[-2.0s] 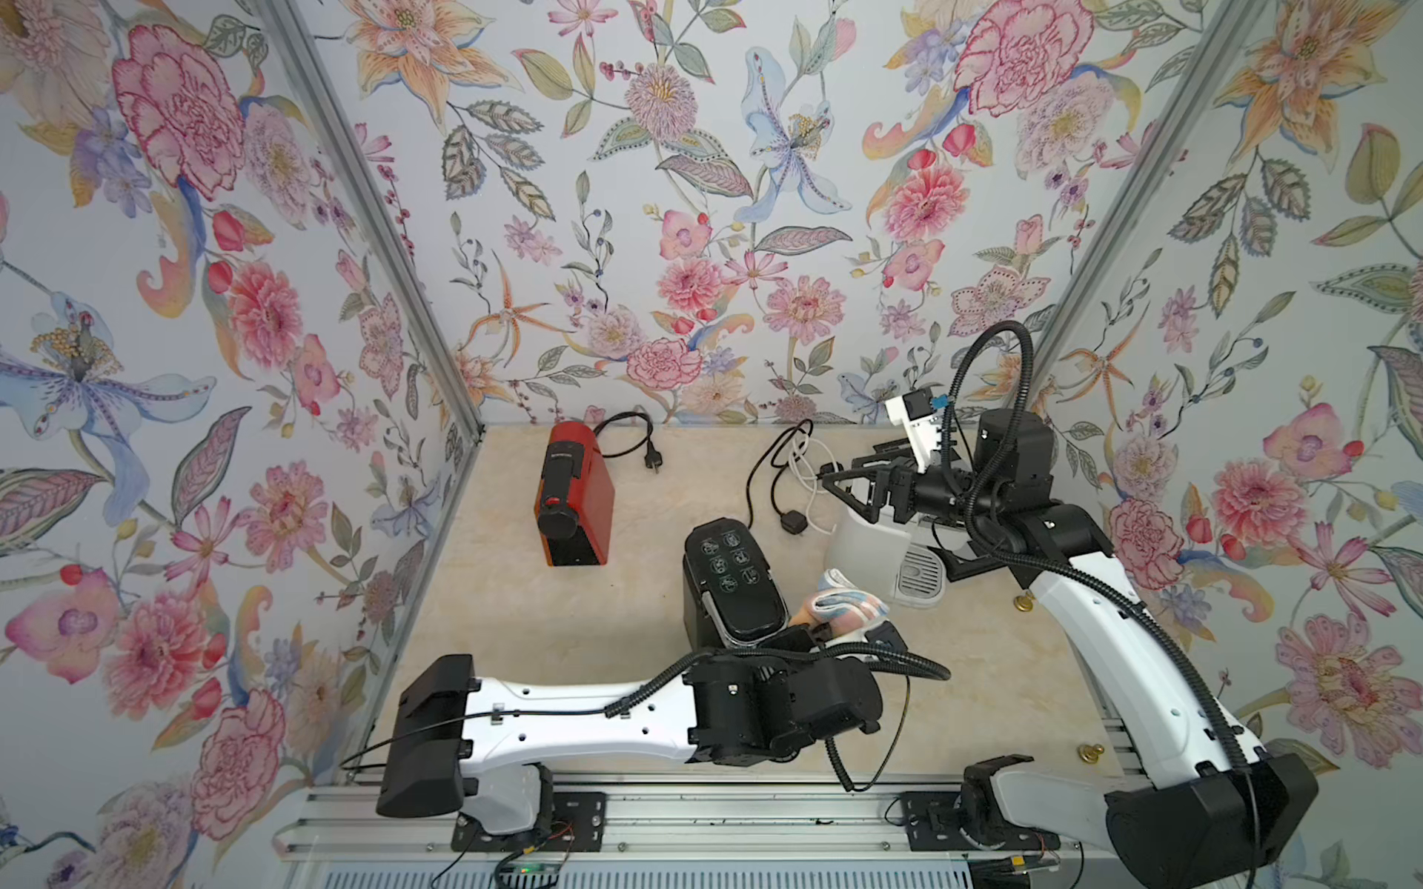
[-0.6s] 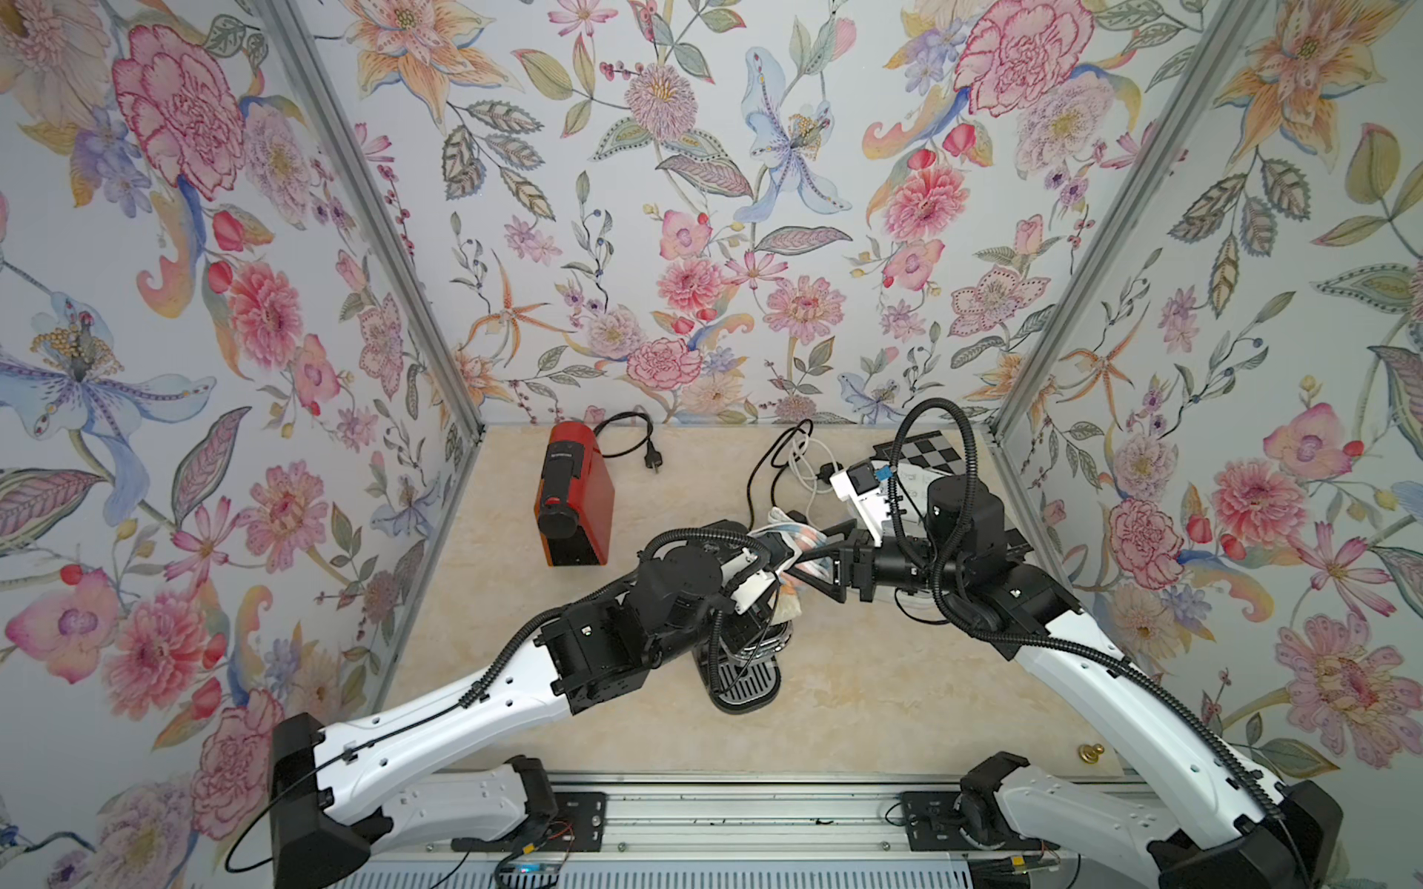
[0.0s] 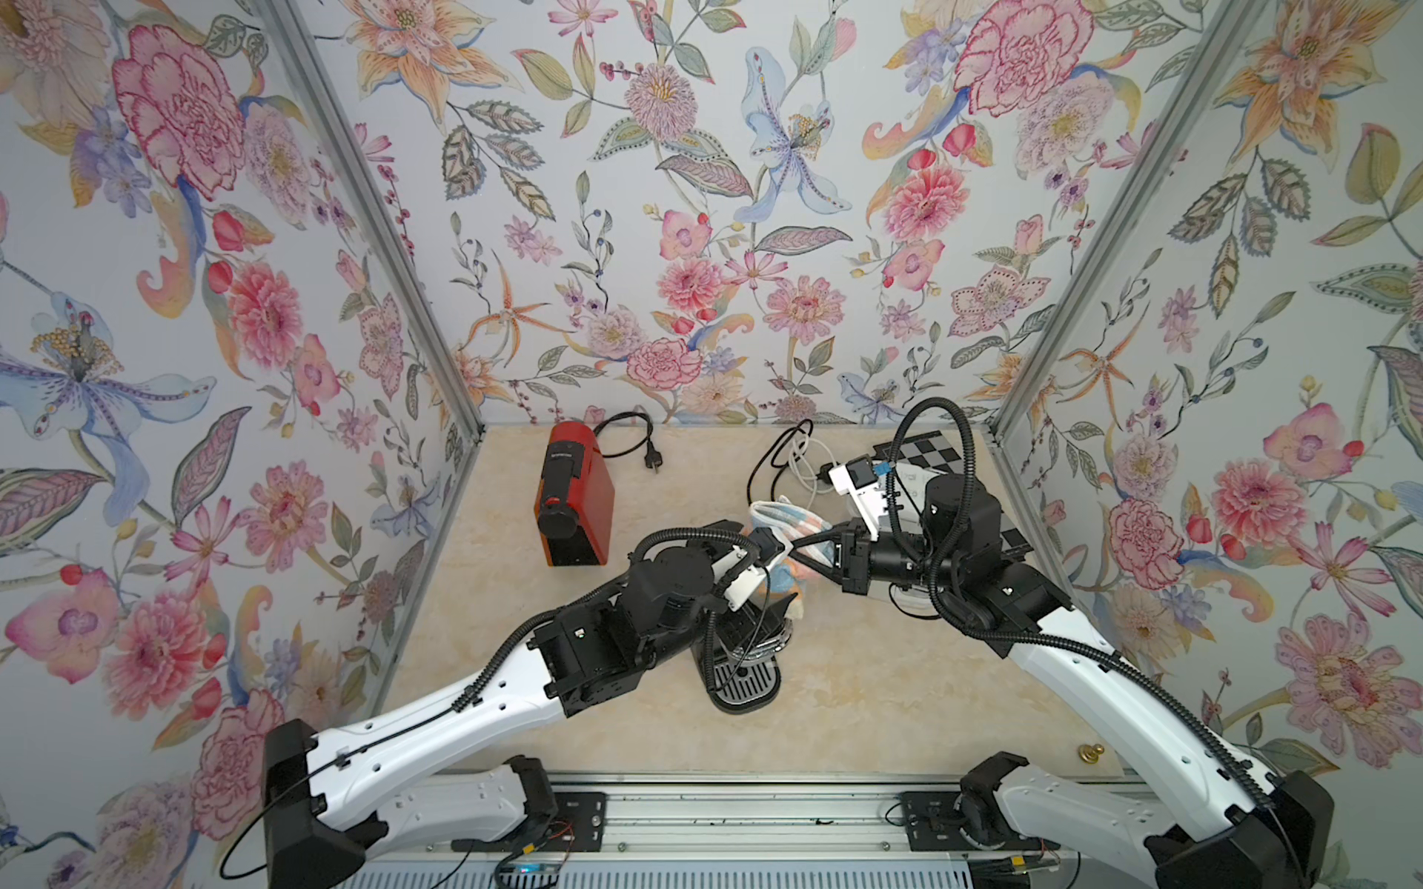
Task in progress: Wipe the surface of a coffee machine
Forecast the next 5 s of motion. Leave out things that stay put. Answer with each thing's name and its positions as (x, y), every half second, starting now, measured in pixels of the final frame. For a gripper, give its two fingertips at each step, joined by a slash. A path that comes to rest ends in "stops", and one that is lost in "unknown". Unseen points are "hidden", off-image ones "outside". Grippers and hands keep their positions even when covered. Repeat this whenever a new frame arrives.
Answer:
pastel patterned cloth: (789, 549) (796, 540) (800, 565) (803, 590) (791, 615) (768, 639) (745, 664) (738, 673) (780, 573) (751, 498) (725, 498)
black coffee machine: (734, 611) (734, 611) (734, 611) (734, 611) (728, 607) (720, 601) (711, 594) (700, 593) stops
robot's left gripper: (752, 543)/(792, 593) (645, 496)/(707, 521) (648, 507)/(706, 526) (627, 544)/(685, 552) (621, 564)/(678, 566) (626, 582)/(680, 581) (626, 562)/(680, 560) (609, 547)/(663, 544) (586, 529)/(644, 527) (572, 532)/(634, 530) (618, 552)/(678, 557)
robot's right gripper: (787, 547)/(788, 545) (808, 535)/(810, 534) (823, 570)/(827, 569) (813, 580)/(816, 579) (806, 608)/(810, 608) (774, 651)/(778, 650) (732, 666)/(735, 666) (735, 669)/(738, 668) (781, 566)/(785, 566) (746, 497)/(749, 497) (720, 518)/(722, 517)

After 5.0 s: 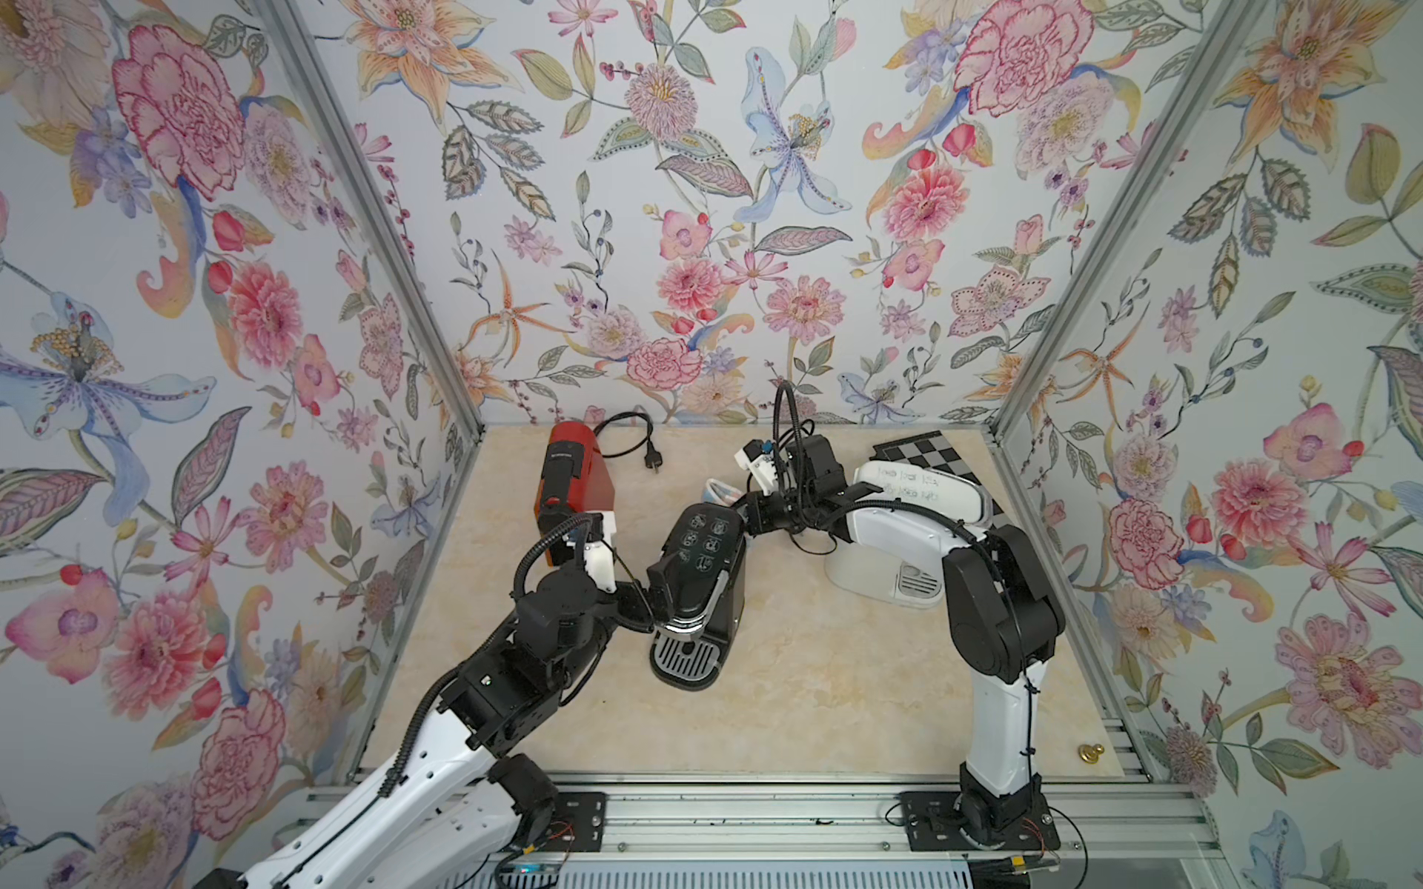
pastel patterned cloth: (725, 498) hidden (725, 558) (720, 555) (718, 551) (713, 548) (709, 547) (718, 551) (712, 557) (724, 568) (740, 569)
black coffee machine: (698, 593) (696, 605) (692, 640) (693, 647) (694, 647) (694, 647) (690, 645) (687, 642) (683, 638) (678, 644) (659, 657)
robot's left gripper: (618, 552)/(678, 557) (616, 556)/(675, 558) (613, 561)/(670, 557) (624, 566)/(685, 579) (689, 593)/(745, 638) (673, 617)/(735, 660) (647, 618)/(714, 652) (642, 606)/(708, 637) (638, 594)/(703, 625) stops
robot's right gripper: (720, 518)/(722, 517) (717, 546)/(719, 545) (722, 582)/(725, 580) (717, 579)/(720, 578) (714, 573)/(716, 572) (710, 563)/(712, 562) (709, 566)/(711, 565) (715, 571)/(717, 571) (712, 583)/(715, 581) (717, 595)/(720, 593) (730, 596)/(733, 594)

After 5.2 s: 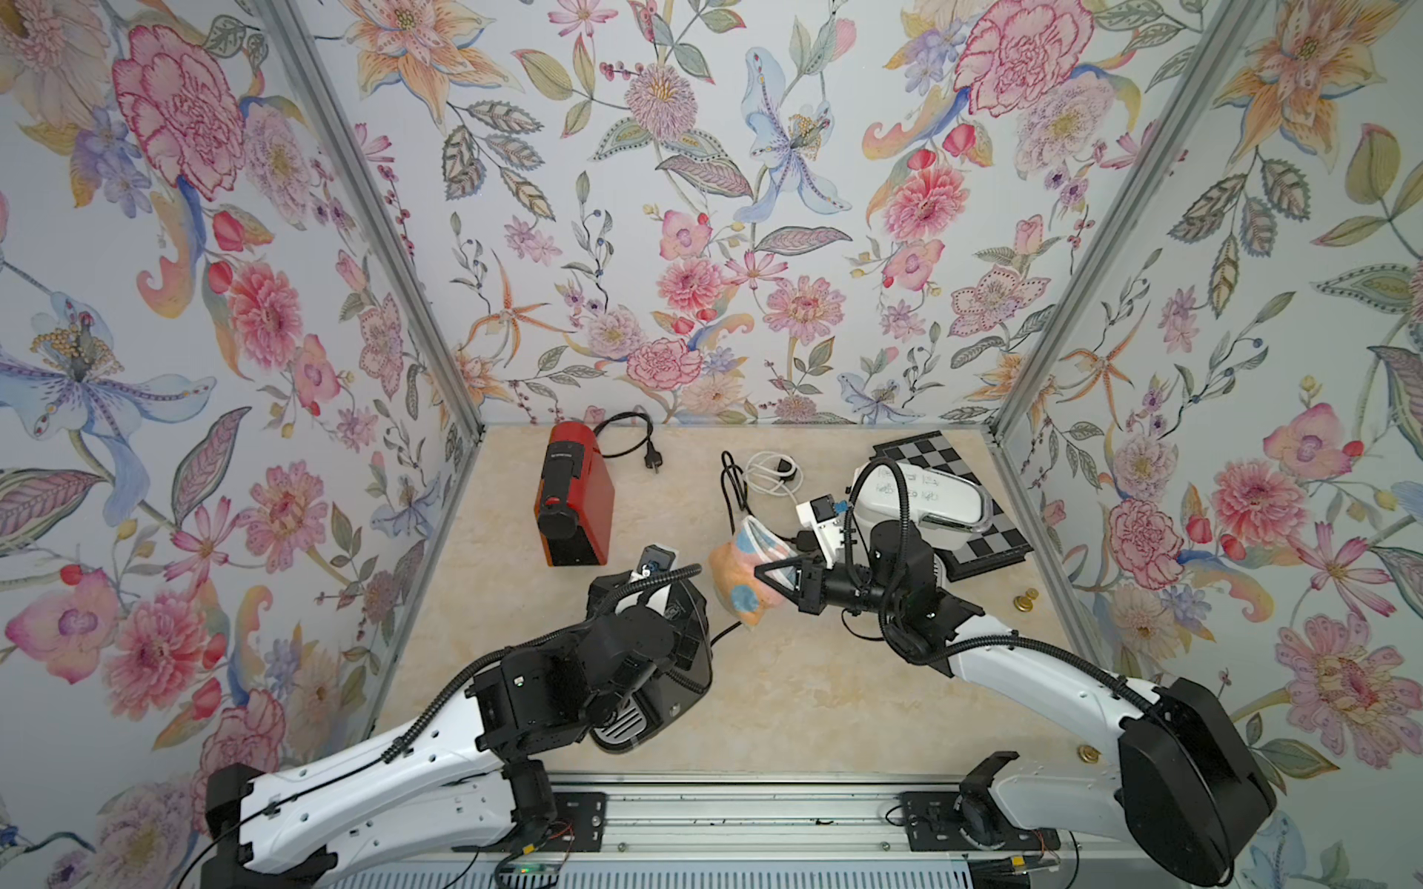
pastel patterned cloth: (747, 569) (738, 604) (731, 623) (727, 608) (720, 593) (714, 576) (709, 598) (740, 638) (742, 655) stops
robot's left gripper: (632, 574)/(698, 601) (580, 555)/(650, 560) (598, 559)/(666, 566) (602, 562)/(668, 569) (600, 560)/(666, 566) (597, 559)/(663, 564) (596, 557)/(662, 563) (608, 551)/(673, 558) (609, 549)/(673, 556) (598, 550)/(662, 555) (588, 551)/(651, 553)
robot's right gripper: (755, 572)/(757, 571) (725, 608)/(726, 606) (724, 632)/(726, 630) (724, 602)/(726, 600) (717, 595)/(719, 594) (713, 576)/(714, 574) (698, 602)/(700, 601) (737, 640)/(739, 638) (729, 670)/(731, 669) (719, 622)/(720, 620) (730, 663)/(732, 661)

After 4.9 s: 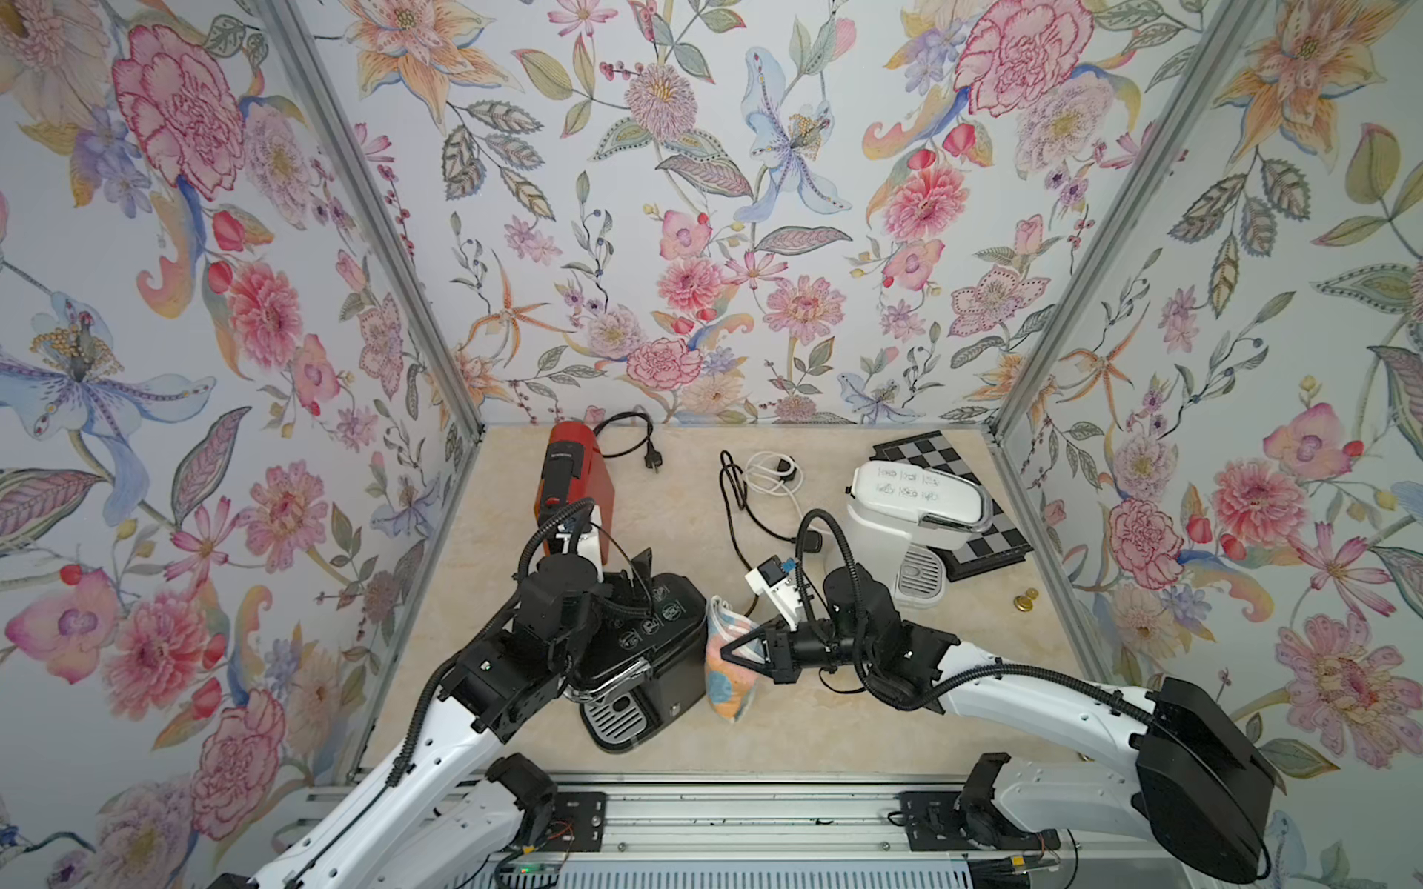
pastel patterned cloth: (732, 658) (776, 673) (807, 682) stops
black coffee machine: (638, 660) (638, 660) (638, 660) (637, 660) (637, 653) (638, 641) (640, 628) (649, 601) (660, 569) (671, 538) (692, 494)
robot's left gripper: (585, 550)/(649, 552) (584, 546)/(647, 548) (561, 534)/(624, 531) (570, 534)/(632, 533) (576, 539)/(635, 539) (581, 538)/(639, 539) (598, 520)/(652, 523) (629, 523)/(676, 533) (650, 497)/(694, 511) (669, 449)/(712, 463) (704, 434)/(741, 451)
robot's right gripper: (722, 653)/(724, 651) (794, 669)/(808, 670) (804, 662)/(852, 640) (710, 728)/(750, 672) (643, 726)/(690, 674) (638, 674)/(695, 640) (643, 642)/(700, 613) (648, 623)/(701, 594) (660, 596)/(710, 570) (671, 553)/(720, 538) (717, 502)/(763, 498)

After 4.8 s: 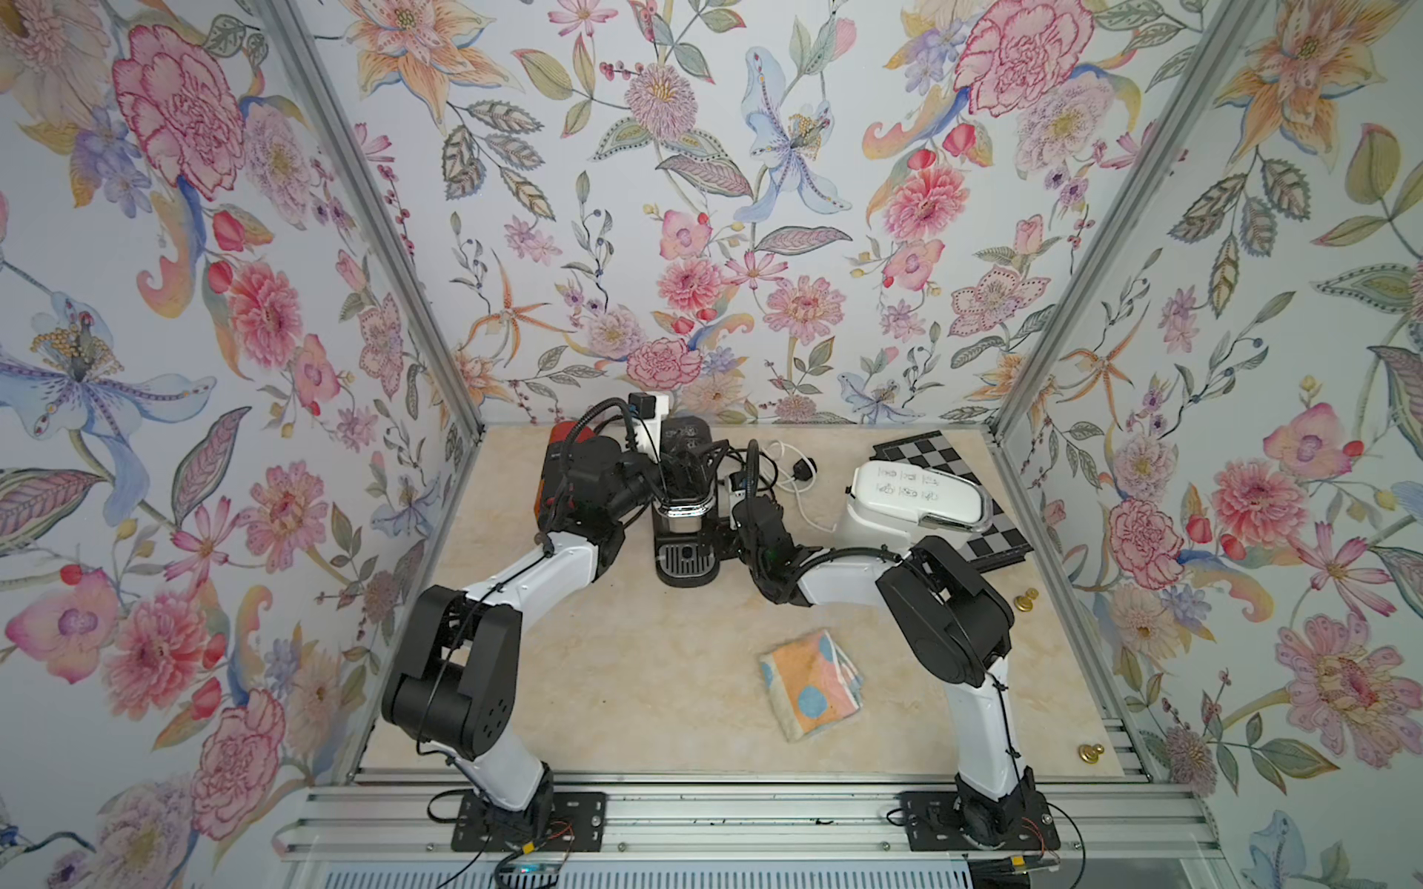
black coffee machine: (685, 500) (707, 481) (700, 471) (684, 484) stops
robot's left gripper: (688, 429)/(728, 446) (715, 432)/(749, 447) (685, 439)/(724, 444) (658, 432)/(701, 435) (570, 430)/(616, 421) (530, 405)/(577, 393) (540, 420)/(590, 411) (493, 445)/(549, 423) (475, 478)/(527, 447) (506, 461)/(553, 436) (527, 448)/(570, 428)
robot's right gripper: (697, 520)/(744, 512) (730, 487)/(776, 486) (715, 495)/(764, 486) (716, 468)/(768, 461) (712, 488)/(766, 475) (660, 535)/(717, 504) (645, 577)/(693, 536) (546, 542)/(586, 500) (538, 509)/(579, 479) (538, 512)/(581, 484) (547, 556)/(590, 525)

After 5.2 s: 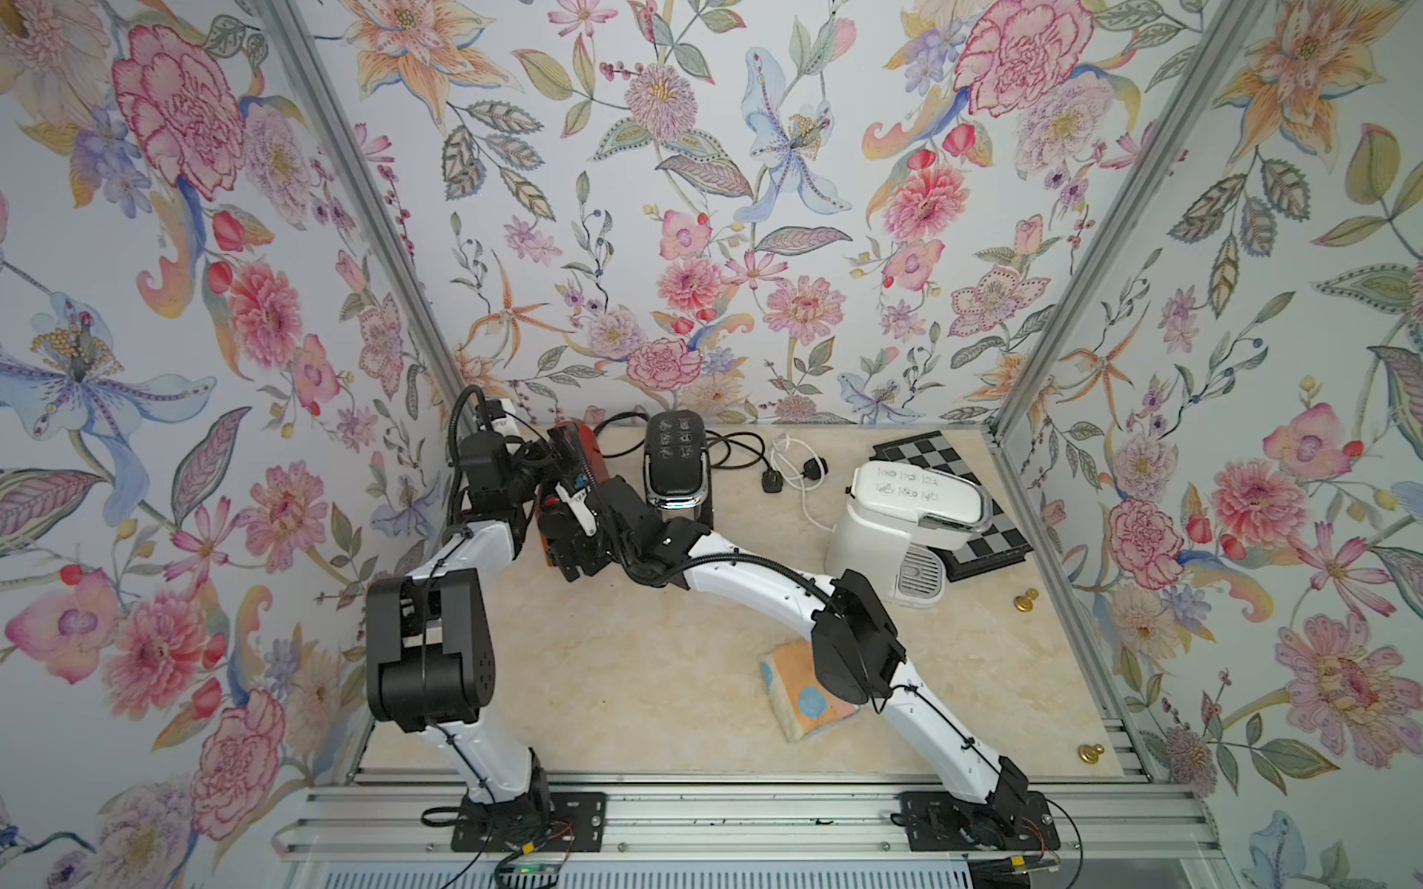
robot's left gripper: (532, 442)/(573, 425) (542, 438)/(580, 426) (539, 443)/(575, 431) (545, 446)/(580, 434) (544, 449)/(580, 437) (541, 465)/(579, 448) stops
robot's right gripper: (548, 551)/(593, 520) (547, 540)/(591, 509) (551, 539)/(589, 509) (574, 554)/(601, 535) (581, 539)/(594, 531) (589, 536)/(597, 532) (620, 564)/(621, 563) (588, 575)/(617, 553) (558, 546)/(583, 532) (578, 538)/(596, 531) (582, 538)/(592, 535)

